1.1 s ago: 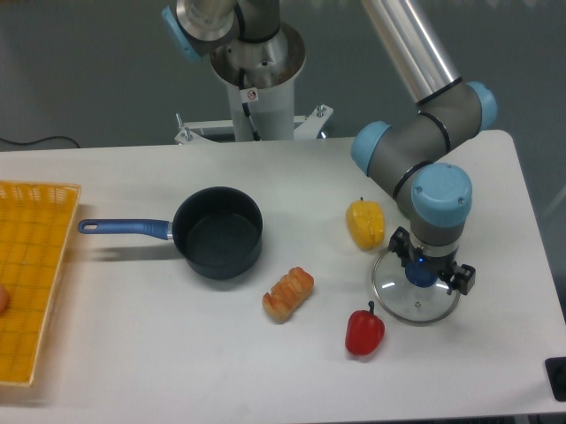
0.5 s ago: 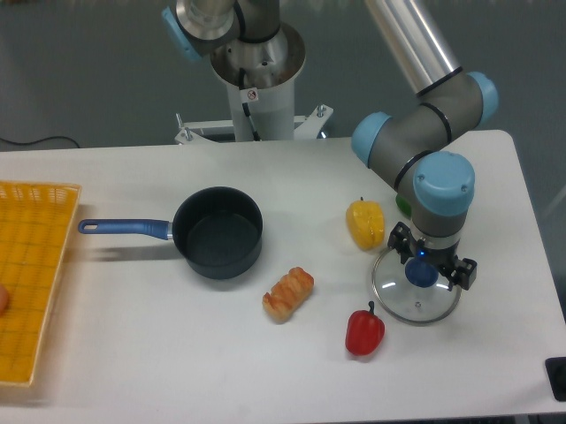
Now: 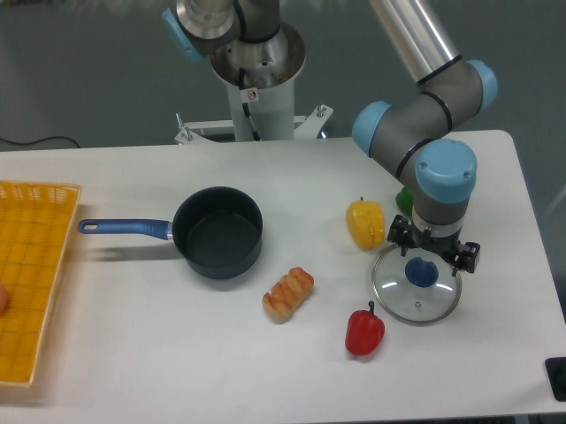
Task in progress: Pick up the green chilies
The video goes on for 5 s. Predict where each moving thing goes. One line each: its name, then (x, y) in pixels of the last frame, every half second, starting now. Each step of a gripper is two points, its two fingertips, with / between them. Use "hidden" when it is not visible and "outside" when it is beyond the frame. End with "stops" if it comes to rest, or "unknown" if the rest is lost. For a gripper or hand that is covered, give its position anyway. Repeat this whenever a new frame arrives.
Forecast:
gripper: (454, 270)/(408, 252) (455, 265)/(405, 267) (456, 247)/(411, 263) (452, 226)/(409, 242) (449, 217)/(406, 232) (455, 204)/(414, 220) (453, 196)/(413, 213) (455, 196)/(415, 213) (444, 198)/(406, 216) (442, 197)/(403, 214) (439, 199)/(405, 214)

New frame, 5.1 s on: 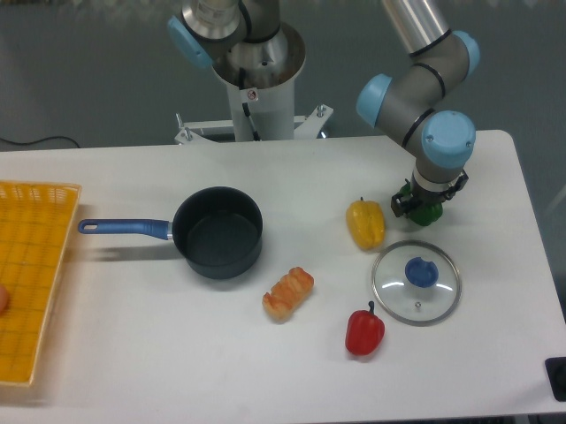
green bell pepper: (421, 204) (430, 215) (439, 227) (423, 238) (407, 250) (395, 258) (389, 261) stops
gripper: (439, 199)/(407, 214) (437, 206)/(422, 213) (451, 225)/(433, 232) (436, 237)/(416, 239) (422, 254)/(402, 252) (403, 259)/(383, 255) stops

